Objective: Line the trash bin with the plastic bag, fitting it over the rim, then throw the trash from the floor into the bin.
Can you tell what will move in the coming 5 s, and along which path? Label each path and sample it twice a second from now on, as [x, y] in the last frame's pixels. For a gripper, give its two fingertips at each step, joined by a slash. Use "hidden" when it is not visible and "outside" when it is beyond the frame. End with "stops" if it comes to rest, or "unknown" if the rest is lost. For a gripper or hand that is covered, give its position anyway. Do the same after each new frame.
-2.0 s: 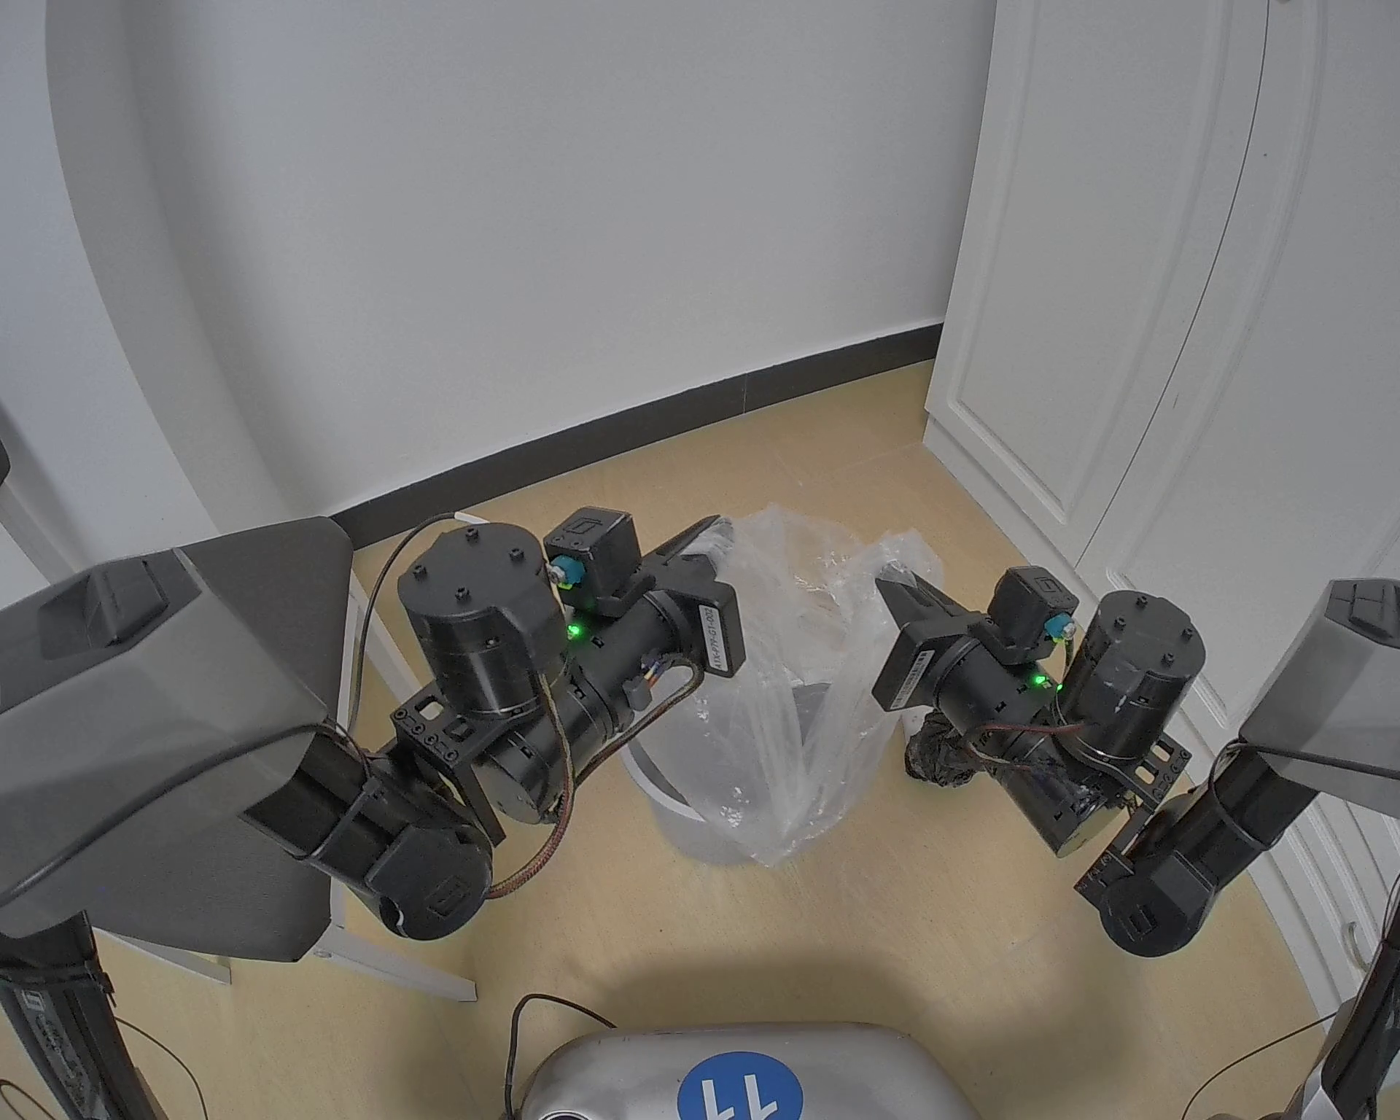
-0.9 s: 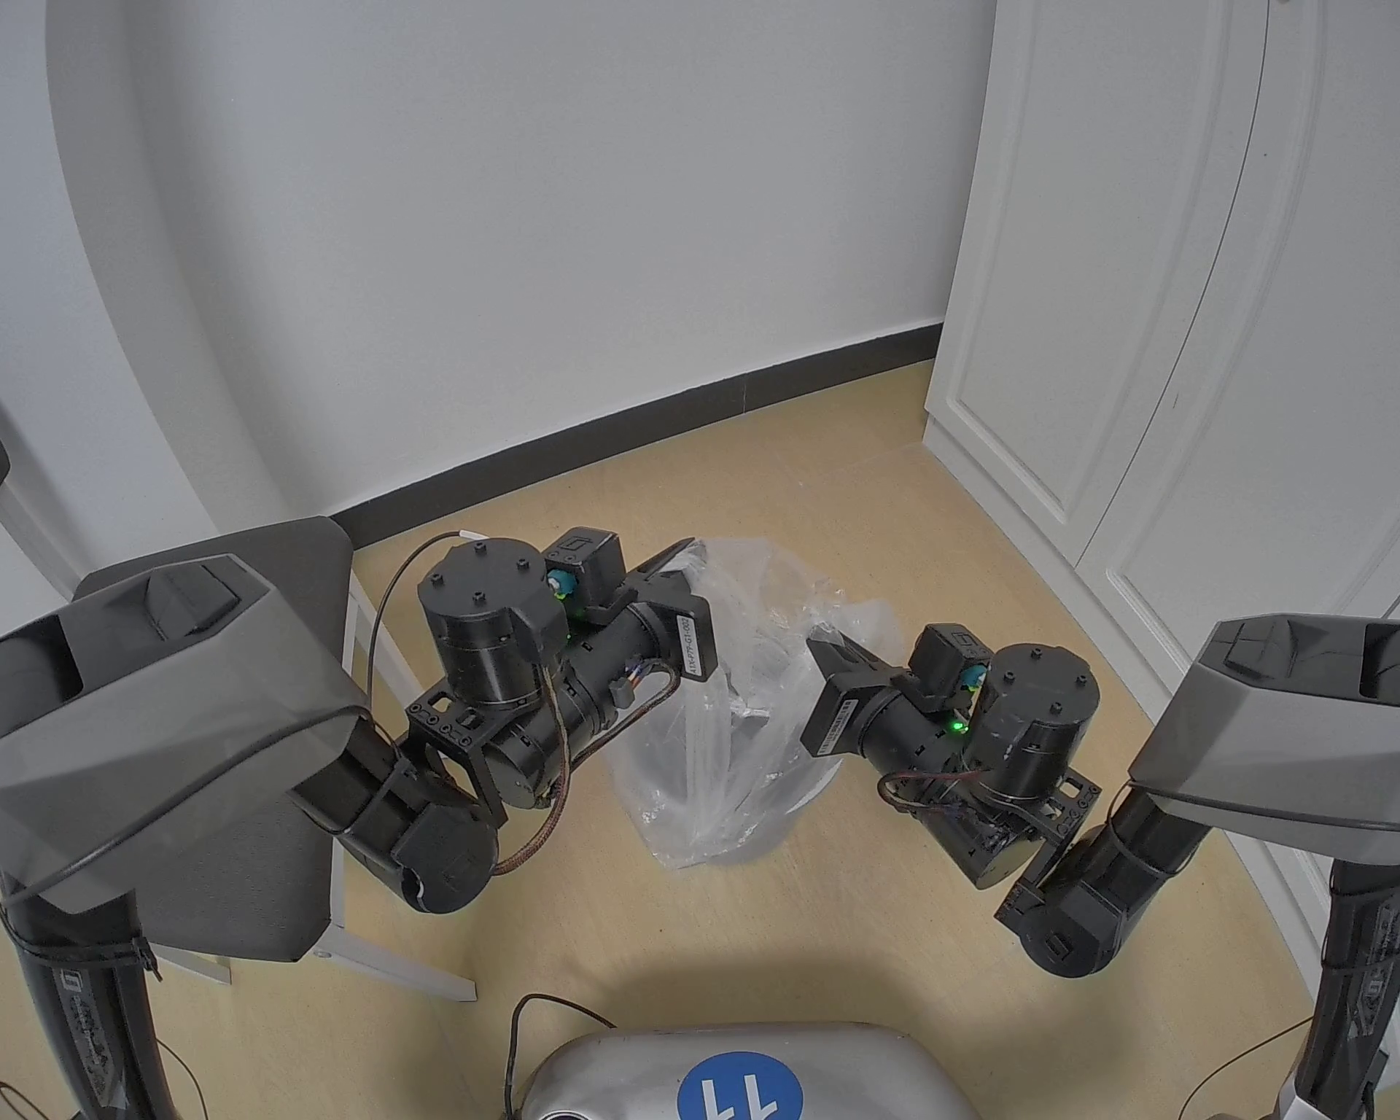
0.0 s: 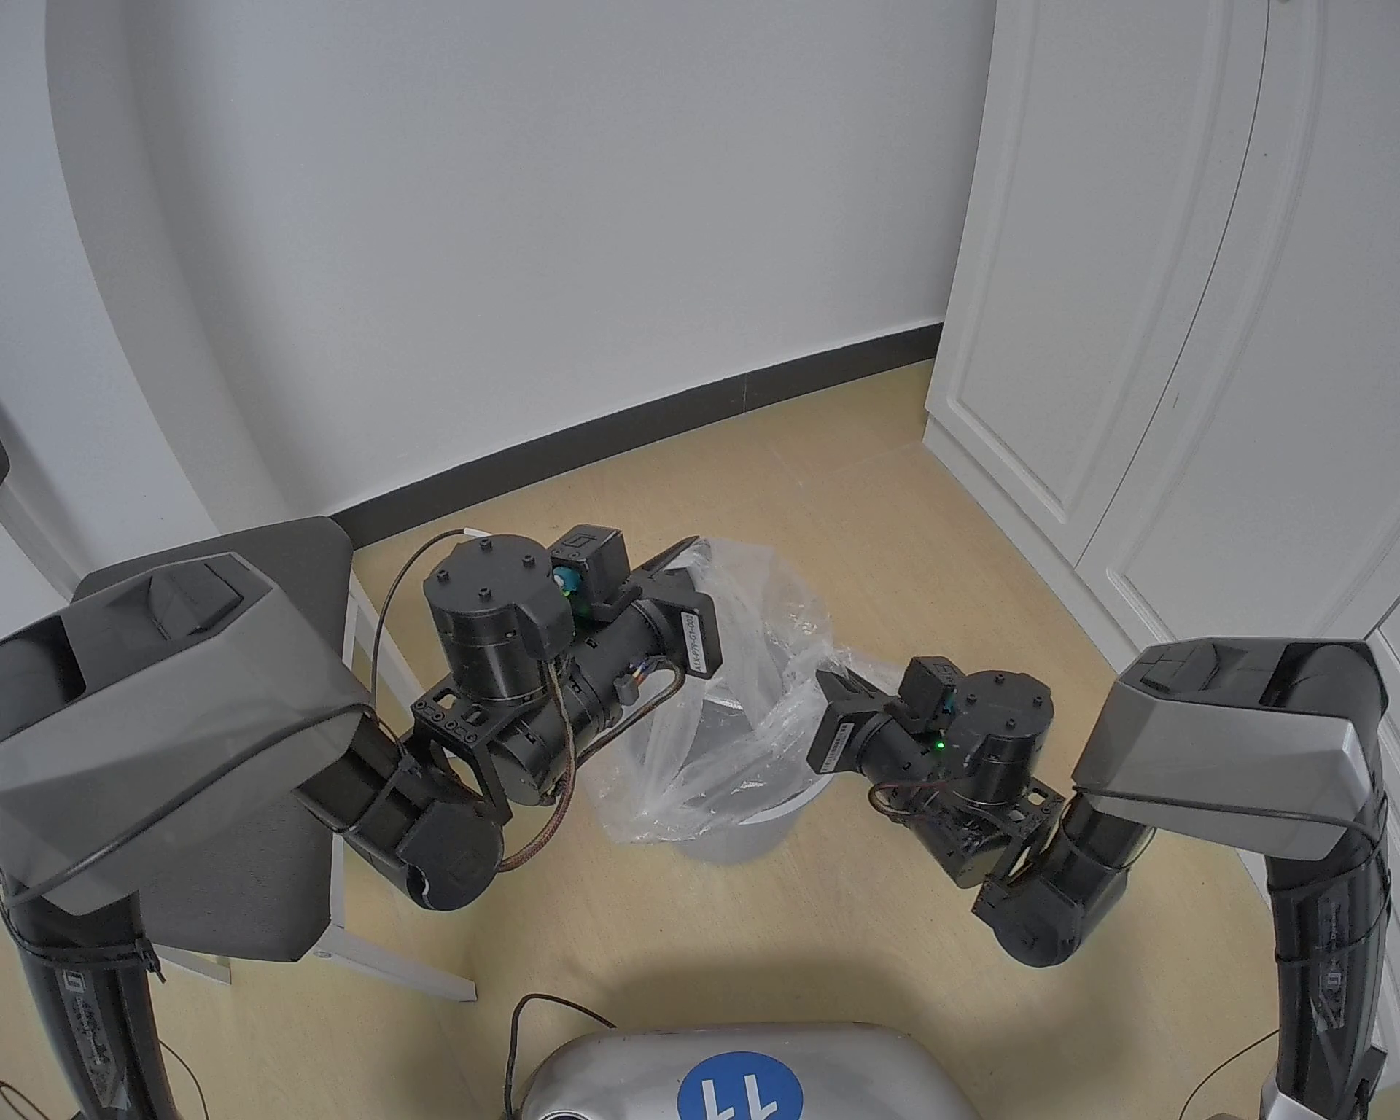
clear plastic bag: [724, 698] [743, 709] [762, 720] [777, 727] [783, 722] [781, 727] [762, 729] [749, 737] [744, 750] [757, 748] [783, 735]
robot's left gripper: [695, 547]/[702, 549] [765, 573]/[772, 573] [782, 569]/[788, 568] [796, 589]/[801, 589] [824, 598]/[829, 597] [804, 593]/[809, 593] [729, 595]/[734, 594] [639, 621]/[644, 622] [604, 666]/[609, 667] [632, 652]/[637, 653] [717, 613]/[723, 613]
robot's right gripper: [823, 668]/[828, 668] [882, 656]/[887, 655] [884, 649]/[889, 648] [887, 650]/[892, 649] [890, 654]/[896, 652] [891, 659]/[896, 658] [912, 656]/[917, 655] [919, 668]/[924, 666] stops

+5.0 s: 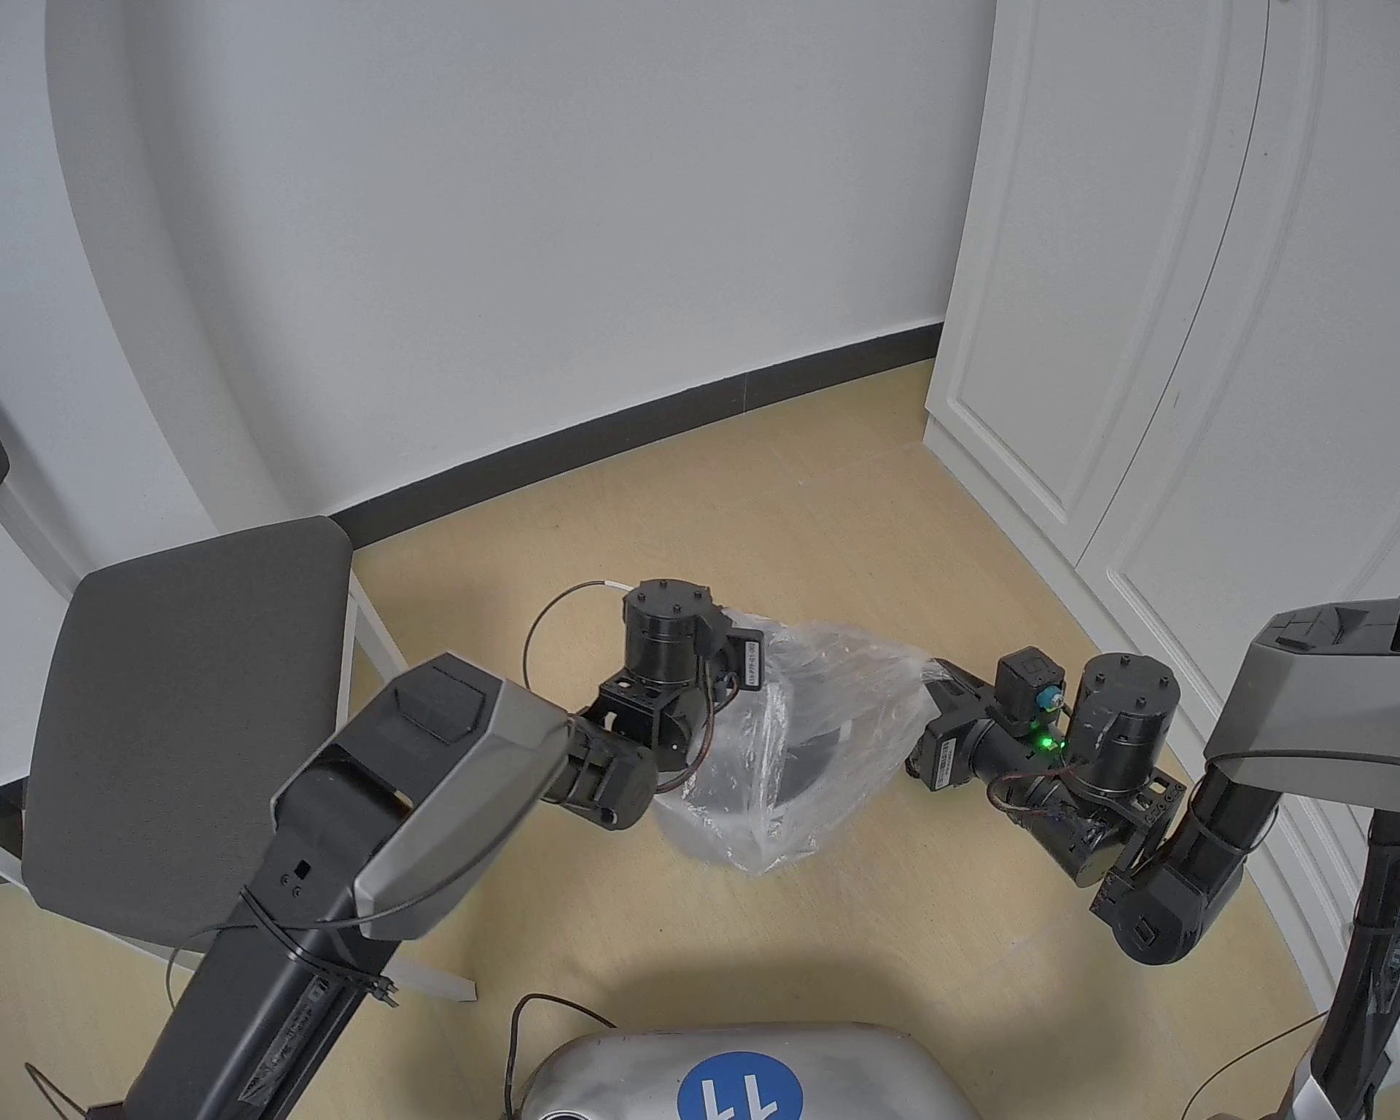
clear plastic bag: [783, 735] [800, 746] [785, 727] [781, 715] [783, 715] [772, 715] [759, 714] [742, 709] [711, 691] [718, 696] [739, 703]
grey chair with white legs: [214, 755] [214, 755] [214, 755] [214, 755] [209, 772] [207, 779] stops
robot's left gripper: [717, 613]/[723, 613] [749, 661]/[754, 661] [729, 585]/[734, 584] [719, 561]/[725, 560] [722, 545]/[728, 544] [730, 557]/[735, 556] [721, 540]/[726, 539] [689, 552]/[694, 550] [642, 525]/[647, 523] [645, 519]/[650, 518] [708, 563]/[713, 562]
robot's right gripper: [928, 668]/[933, 666] [923, 673]/[928, 671] [919, 685]/[925, 682] [918, 687]/[923, 685] [919, 688]/[925, 686] [922, 697]/[927, 695] [904, 700]/[910, 698] [831, 669]/[836, 668] [740, 649]/[745, 649] [728, 666]/[732, 666] [755, 696]/[759, 697]

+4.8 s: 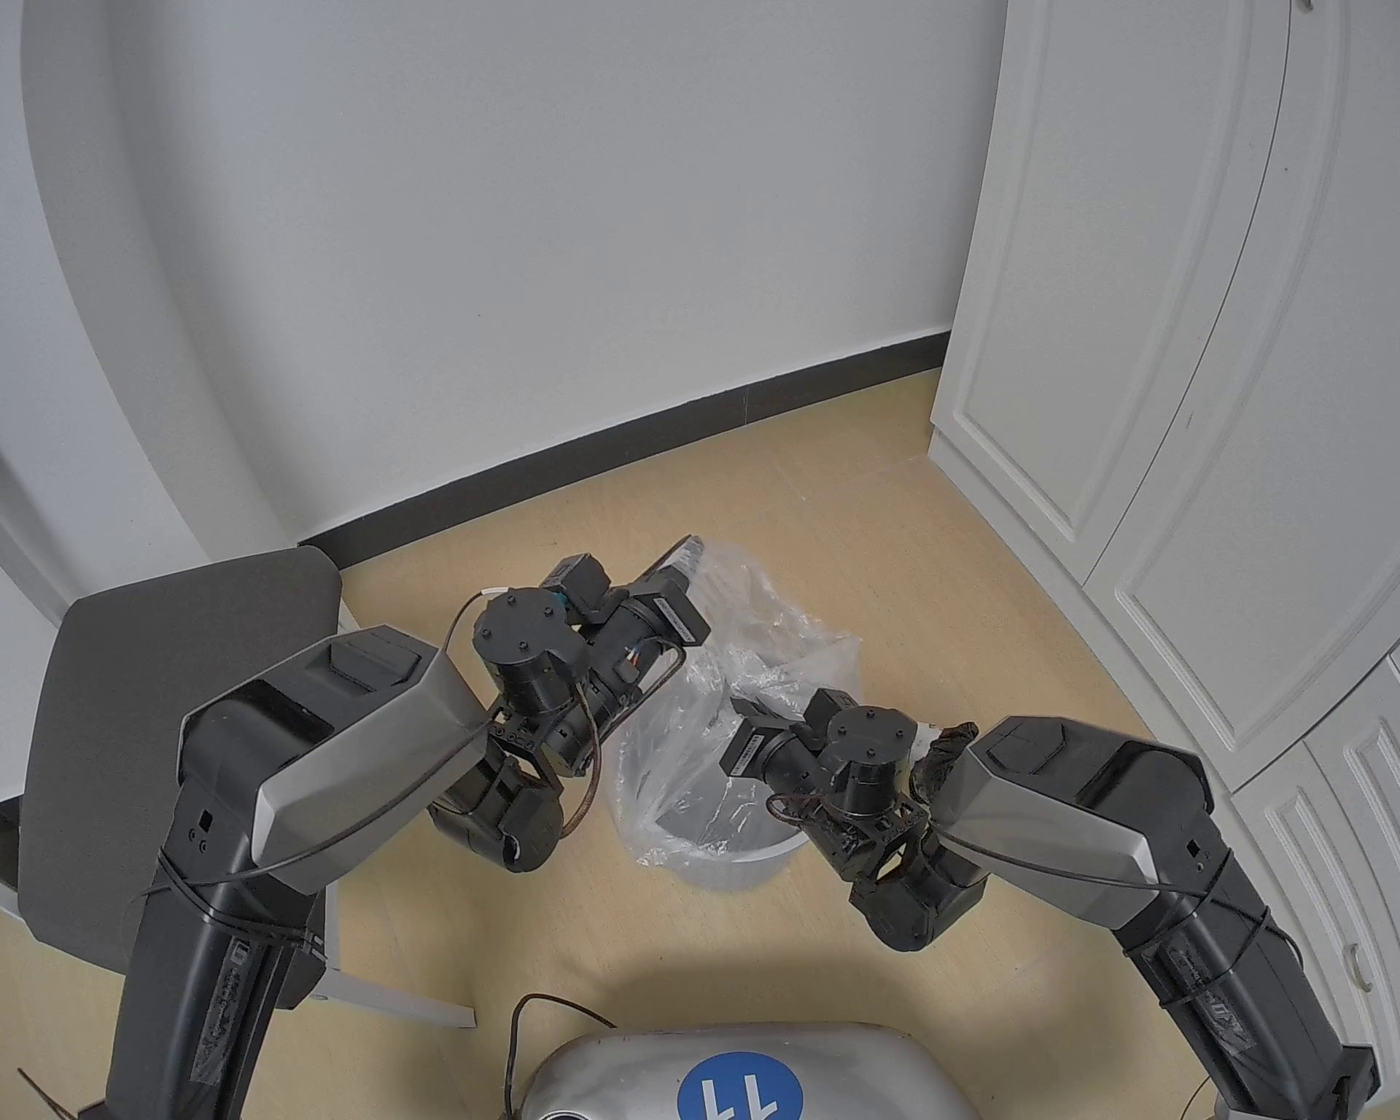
clear plastic bag: [726, 702] [757, 704] [777, 698] [787, 698] [784, 698] [770, 709] [766, 718] [773, 721] [785, 729] [779, 733] [772, 736]
robot's left gripper: [690, 545]/[694, 544] [737, 575]/[742, 574] [771, 579]/[775, 578] [760, 619]/[764, 619] [739, 615]/[743, 615] [734, 635]/[738, 635] [720, 658]/[725, 659] [729, 677]/[733, 677] [751, 697]/[755, 697] [721, 709]/[725, 709] [670, 684]/[675, 684]
robot's right gripper: [736, 692]/[740, 693] [793, 680]/[797, 680] [876, 659]/[880, 658] [895, 636]/[899, 635] [896, 631]/[901, 630] [848, 664]/[852, 663] [813, 716]/[817, 715] [847, 701]/[852, 699] [894, 717]/[898, 714] [907, 712]/[911, 709] [898, 737]/[902, 734]

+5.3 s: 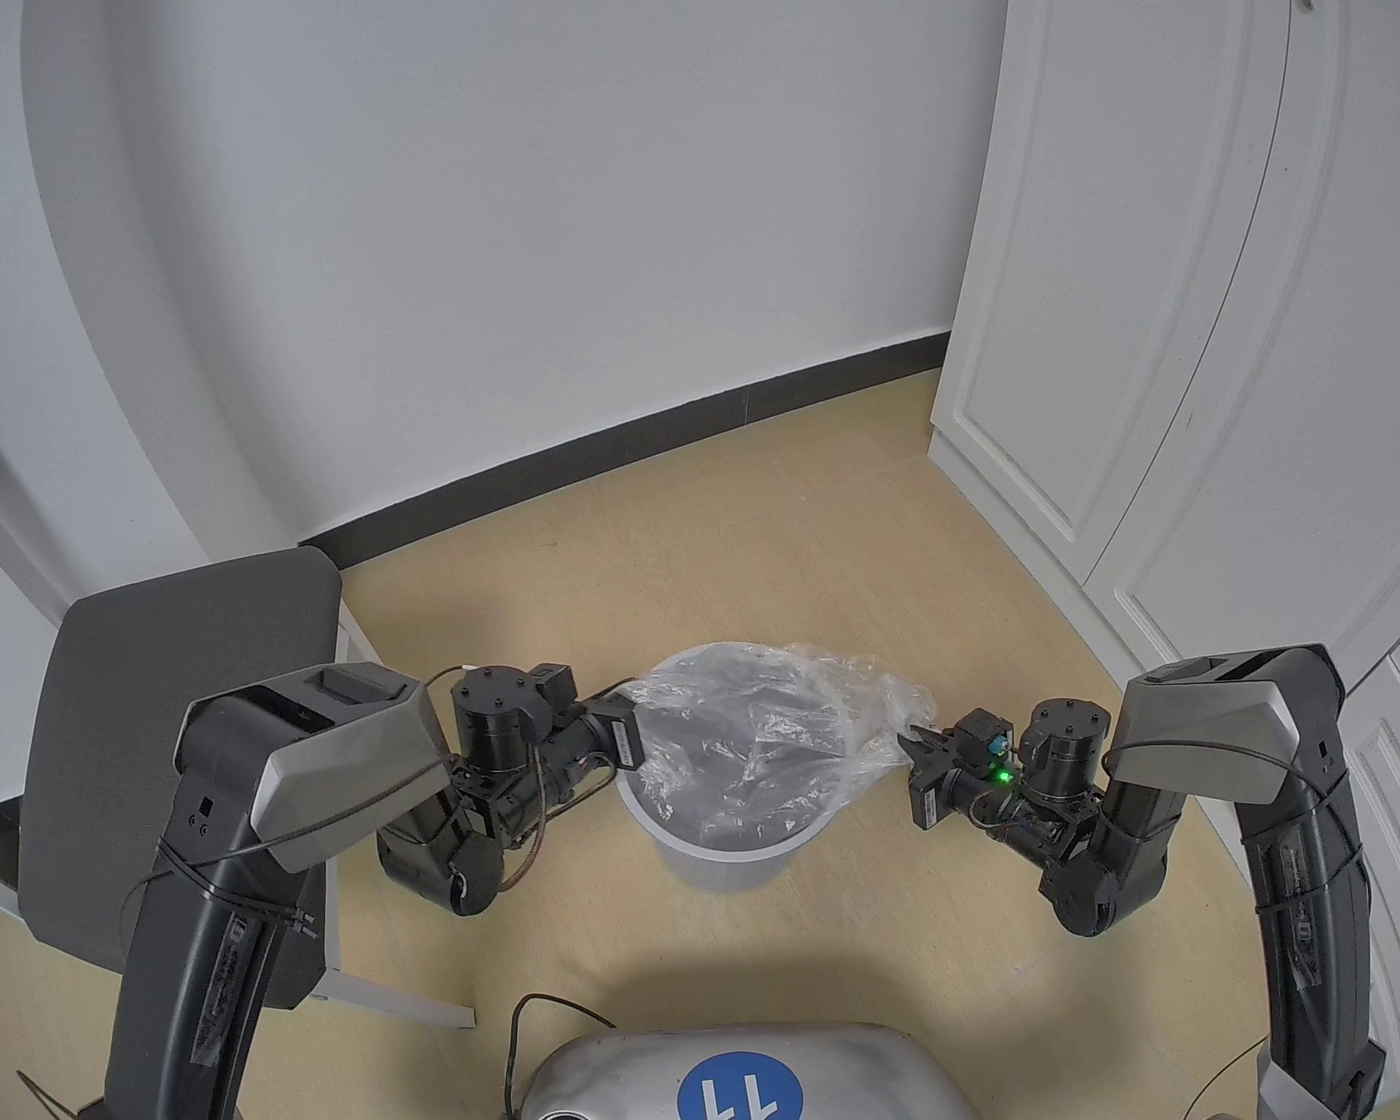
robot's left gripper: [626, 683]/[631, 684] [569, 675]/[574, 676] [551, 670]/[556, 671] [545, 682]/[550, 683] [542, 701]/[547, 702] [550, 727]/[555, 728] [579, 730]/[583, 732] [564, 751]/[568, 754] [554, 763]/[559, 766] [542, 762]/[547, 765] [539, 775]/[543, 778]
robot's right gripper: [903, 734]/[907, 731] [927, 717]/[931, 715] [937, 713]/[941, 711] [940, 730]/[943, 728] [937, 737]/[941, 734] [920, 743]/[924, 740] [917, 728]/[922, 726] [932, 741]/[936, 738] [962, 744]/[966, 741] [985, 723]/[989, 721] [969, 756]/[972, 753]

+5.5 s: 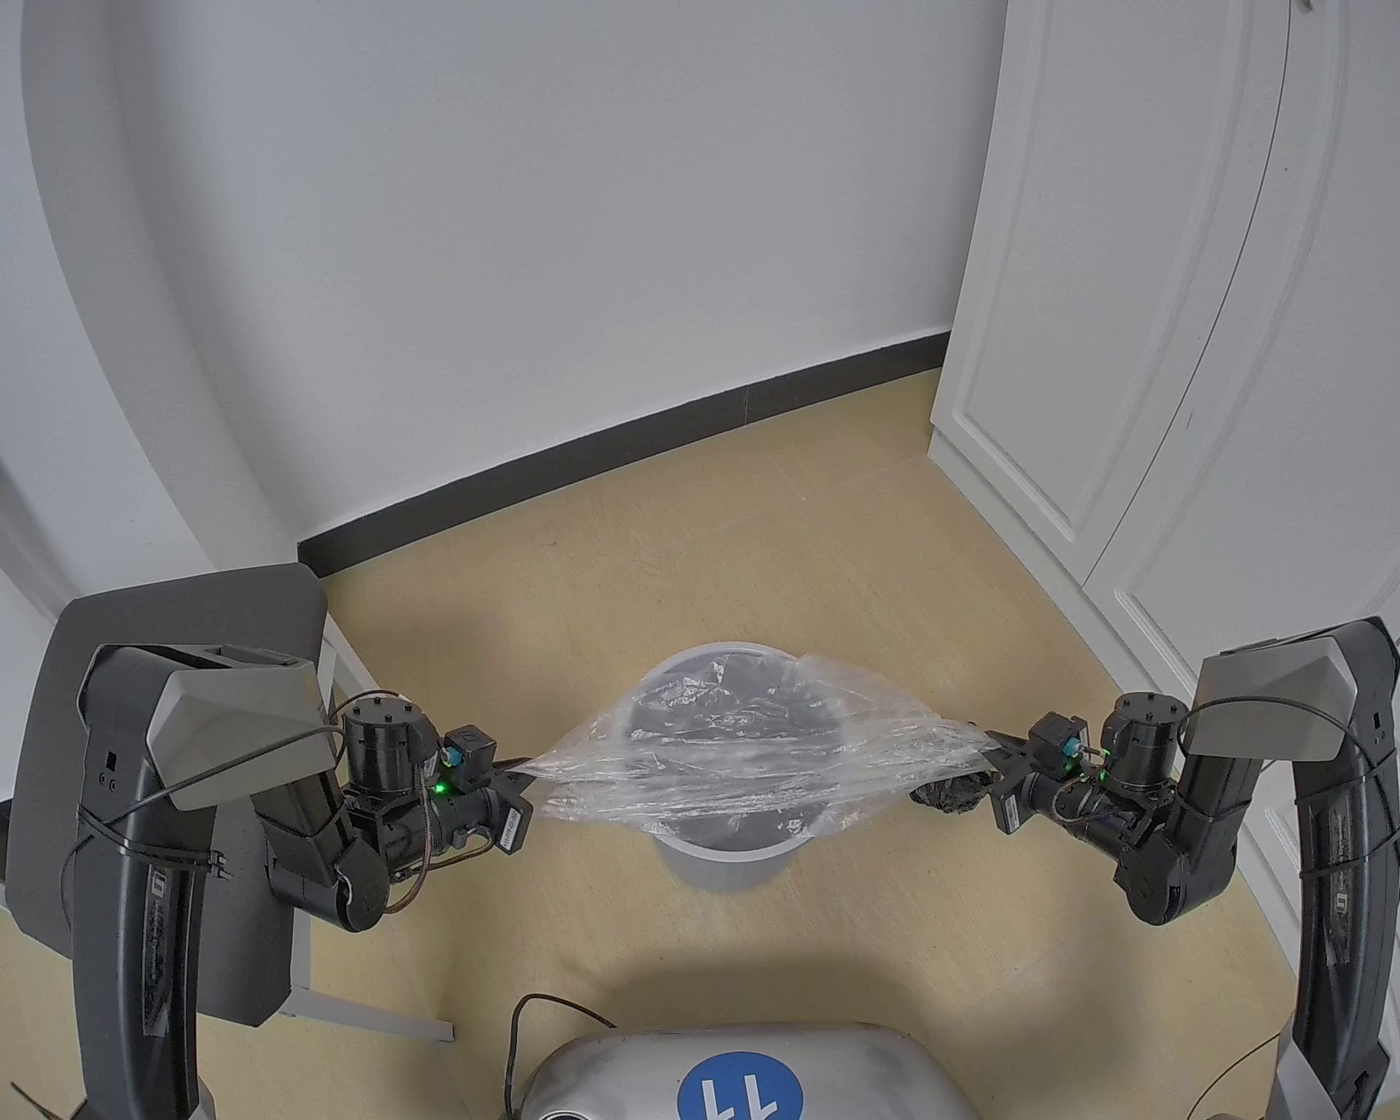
robot's left gripper: [526, 764]/[531, 766] [528, 756]/[532, 758] [530, 719]/[535, 722] [538, 721]/[542, 724] [538, 760]/[543, 763] [541, 790]/[545, 794] [543, 772]/[547, 775] [550, 760]/[554, 763] [534, 735]/[586, 775] [527, 707]/[607, 772] [498, 649]/[601, 708]
robot's right gripper: [981, 741]/[985, 738] [985, 723]/[988, 720] [977, 697]/[980, 694] [930, 702]/[933, 700] [932, 750]/[935, 747] [953, 781]/[957, 778] [947, 773]/[951, 770] [925, 793]/[996, 734] [939, 768]/[1011, 703] [971, 719]/[1048, 657] [1024, 684]/[1110, 625]

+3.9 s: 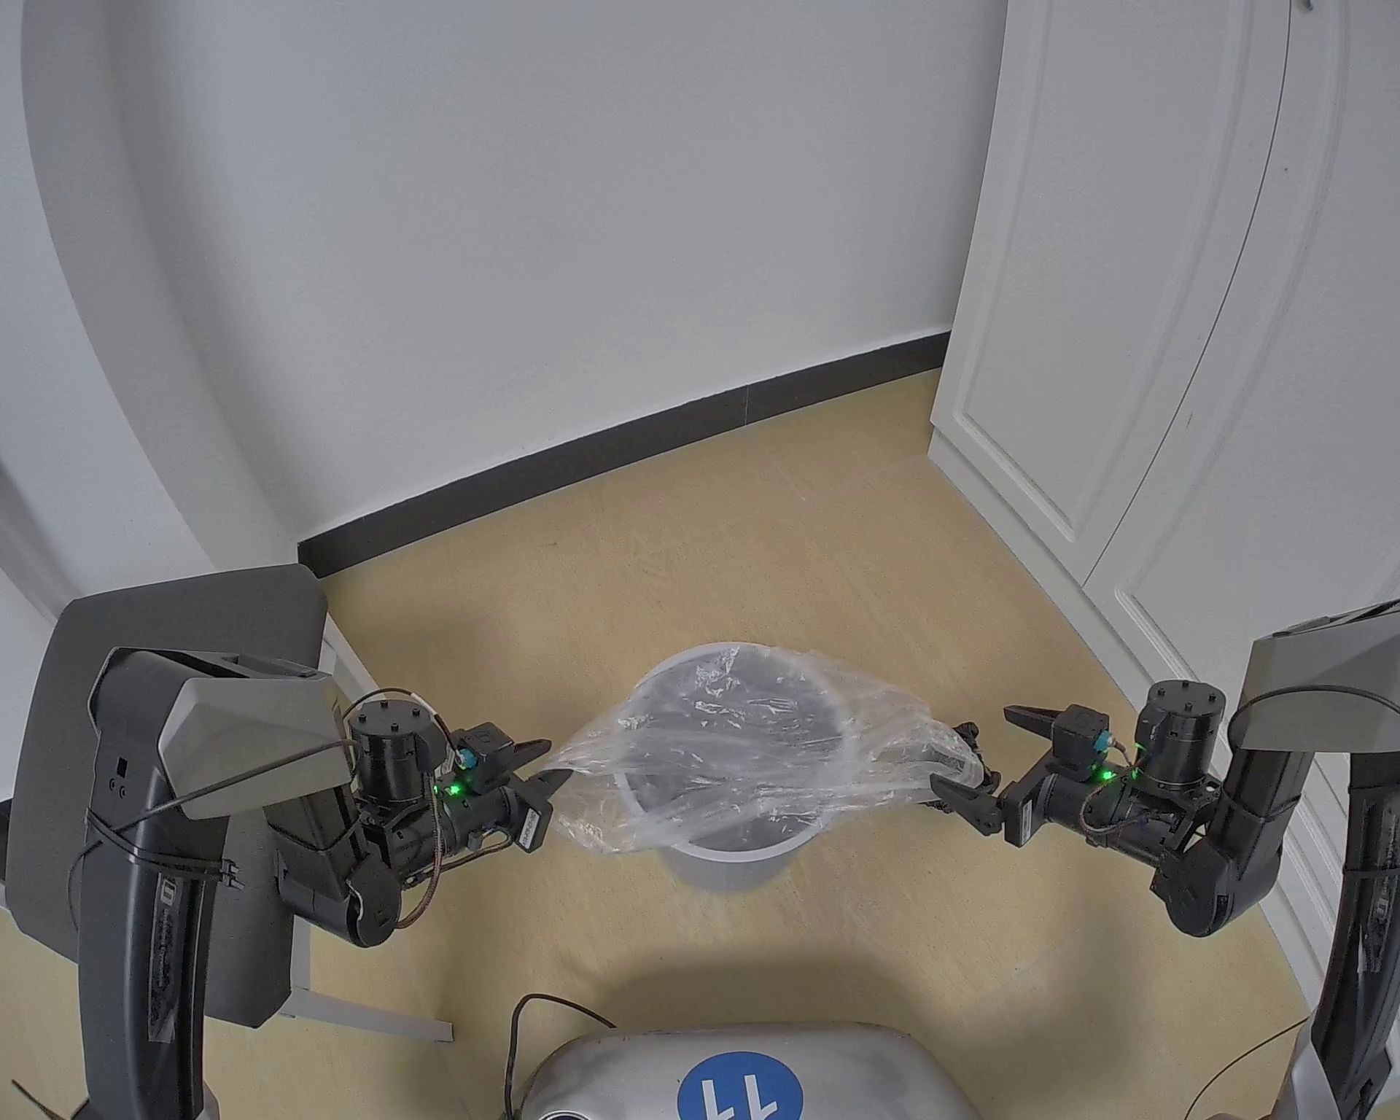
robot's left gripper: [547, 746]/[568, 763] [529, 715]/[608, 778] [511, 661]/[606, 727] [486, 634]/[618, 675] [478, 594]/[614, 614] [443, 574]/[579, 599] [416, 553]/[556, 590] [382, 538]/[520, 572] [377, 536]/[515, 570] [360, 519]/[502, 552] [358, 521]/[499, 554]
robot's right gripper: [935, 780]/[1005, 715] [962, 726]/[1038, 662] [1011, 688]/[1096, 629] [1056, 670]/[1145, 609] [1028, 665]/[1119, 617] [944, 705]/[1037, 654] [885, 725]/[943, 617] [822, 751]/[863, 647] [794, 781]/[831, 681] [776, 799]/[810, 702] [770, 795]/[805, 702]

